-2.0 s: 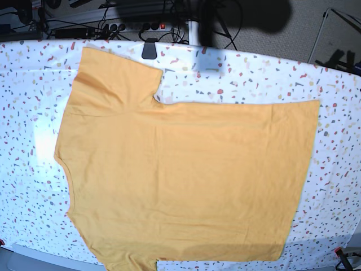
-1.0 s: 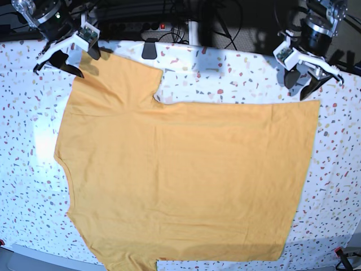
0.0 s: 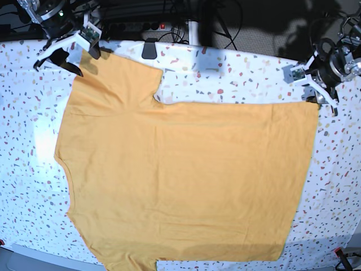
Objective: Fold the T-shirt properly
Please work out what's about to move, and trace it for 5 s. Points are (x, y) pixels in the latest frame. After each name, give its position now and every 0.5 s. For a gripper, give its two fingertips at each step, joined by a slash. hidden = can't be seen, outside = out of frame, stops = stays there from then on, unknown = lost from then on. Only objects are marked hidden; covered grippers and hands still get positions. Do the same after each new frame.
robot's left gripper: (311, 103)/(307, 89) (314, 110)/(311, 96) (304, 110)/(301, 101) (302, 104)/(302, 103) stops
robot's right gripper: (103, 52)/(90, 70) (106, 51)/(92, 68) (106, 57)/(91, 74) (103, 53)/(88, 70) (107, 50)/(88, 74) (127, 47)/(113, 71) (107, 54)/(94, 74) (110, 47)/(100, 67) (108, 56)/(108, 57) (103, 74)/(103, 75) (121, 54)/(109, 73)

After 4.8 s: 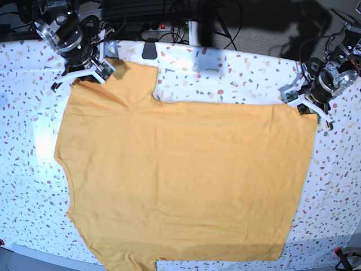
orange T-shirt: (176, 172) (176, 172) (176, 172) (176, 173) (177, 175) (179, 177) (179, 179) (178, 183) (175, 192) (171, 203) (172, 203)
robot's left gripper: (302, 105)/(302, 104) (302, 105)/(302, 104) (302, 105)/(302, 104) (302, 105)/(302, 104) (302, 105)/(302, 104) (302, 116)/(302, 115) (304, 124)/(304, 123) (299, 138)/(299, 137) (293, 167)/(292, 166) (290, 191)/(289, 190) (288, 196)/(287, 195)
robot's right gripper: (106, 78)/(105, 78) (120, 50)/(108, 71) (114, 63)/(102, 83) (101, 73)/(101, 74) (102, 90)/(102, 91) (100, 111)/(100, 112) (101, 116)/(100, 117) (101, 136)/(100, 136) (89, 167)/(88, 168) (87, 188)/(87, 189) (94, 190)/(93, 191)

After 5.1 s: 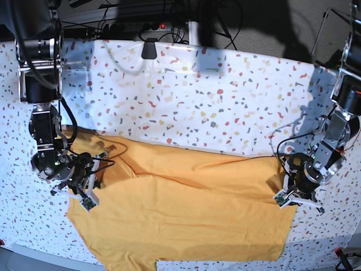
robot's left gripper: (286, 201)/(286, 201) (288, 204)/(287, 204) (304, 204)/(303, 203) (283, 197)/(283, 196) (284, 195)/(284, 194) (284, 195)/(284, 194) (285, 194)/(284, 194) (297, 217)/(286, 204) (315, 217)/(299, 214) (264, 201)/(248, 196) (254, 174)/(238, 168)
robot's right gripper: (100, 186)/(99, 186) (97, 183)/(96, 183) (94, 186)/(94, 186) (97, 195)/(97, 195) (96, 205)/(95, 206) (91, 208)/(90, 209) (94, 208)/(77, 220) (99, 205)/(80, 215) (112, 202)/(93, 209) (97, 185)/(79, 186) (99, 153)/(82, 155)

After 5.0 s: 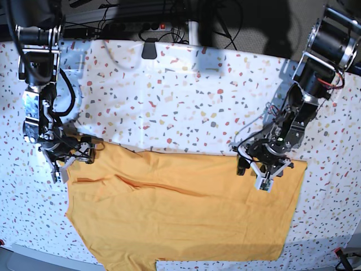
orange T-shirt: (172, 204) (177, 191) (182, 178) (175, 161) (168, 150) (166, 148) (166, 148) (166, 146) (165, 137) (164, 129) (163, 129)
robot's left gripper: (254, 174)/(238, 168) (261, 162)/(245, 156) (274, 138)/(258, 133) (267, 118)/(251, 111) (258, 82)/(241, 73) (267, 141)/(248, 131) (271, 152)/(255, 144) (271, 130)/(256, 123) (265, 105)/(249, 96) (262, 90)/(245, 82) (266, 92)/(250, 83)
robot's right gripper: (99, 153)/(82, 155) (105, 133)/(88, 139) (107, 115)/(89, 122) (92, 86)/(74, 93) (91, 65)/(72, 74) (84, 66)/(65, 74) (84, 66)/(66, 74) (83, 67)/(64, 74) (68, 68)/(50, 77) (68, 67)/(50, 77) (66, 66)/(48, 75)

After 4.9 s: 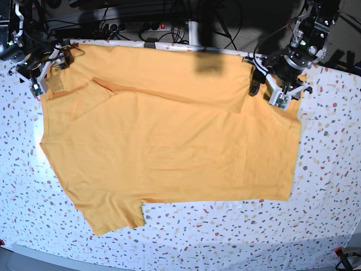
robot's left gripper: (266, 92)/(250, 83) (278, 103)/(262, 91) (289, 132)/(272, 121) (300, 179)/(282, 169) (310, 216)/(292, 209) (303, 232)/(285, 228) (294, 209)/(279, 209) (293, 189)/(278, 190) (299, 190)/(285, 192) (282, 183)/(268, 185) (278, 188)/(267, 188)
robot's right gripper: (67, 66)/(49, 75) (60, 67)/(43, 77) (60, 89)/(41, 101) (52, 128)/(32, 138) (54, 131)/(34, 141) (55, 131)/(34, 141) (55, 131)/(34, 140) (54, 129)/(34, 139) stops

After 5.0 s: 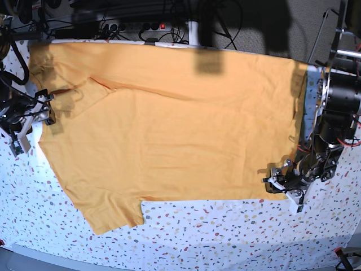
robot's left gripper: (278, 188)/(267, 188) (275, 191)/(275, 191) (273, 193)/(272, 193) (273, 194)/(272, 194) (273, 194)/(272, 194) (272, 192)/(272, 192) (273, 192)/(272, 193) (273, 192)/(272, 192) (272, 192)/(272, 192) (272, 196)/(272, 196) (284, 186)/(284, 186)
robot's right gripper: (55, 127)/(35, 136) (57, 152)/(36, 160) (48, 193)/(32, 188) (76, 189)/(59, 187) (83, 178)/(66, 177) (70, 182)/(52, 181) (57, 175)/(40, 172) (73, 167)/(57, 165) (69, 167)/(69, 167) (72, 175)/(71, 175) (77, 169)/(76, 169)

